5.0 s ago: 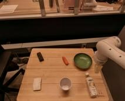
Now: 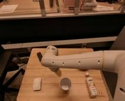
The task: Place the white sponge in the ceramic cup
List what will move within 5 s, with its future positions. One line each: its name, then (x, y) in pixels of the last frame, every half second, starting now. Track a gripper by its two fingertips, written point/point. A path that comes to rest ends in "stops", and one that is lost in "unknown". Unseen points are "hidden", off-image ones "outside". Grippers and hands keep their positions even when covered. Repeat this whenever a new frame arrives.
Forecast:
robot's right gripper: (61, 76)/(51, 65) (59, 76)/(50, 66) (58, 77)/(48, 67) (57, 77)/(47, 68) (57, 76)/(46, 68) (57, 76)/(46, 68) (56, 76)/(45, 69) (56, 76)/(45, 69) (56, 75)/(44, 69) stops

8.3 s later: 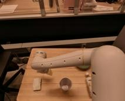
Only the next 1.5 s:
robot's right gripper: (52, 75)/(39, 72) (50, 76)/(36, 74) (47, 79)/(33, 78) (45, 81)/(31, 80)

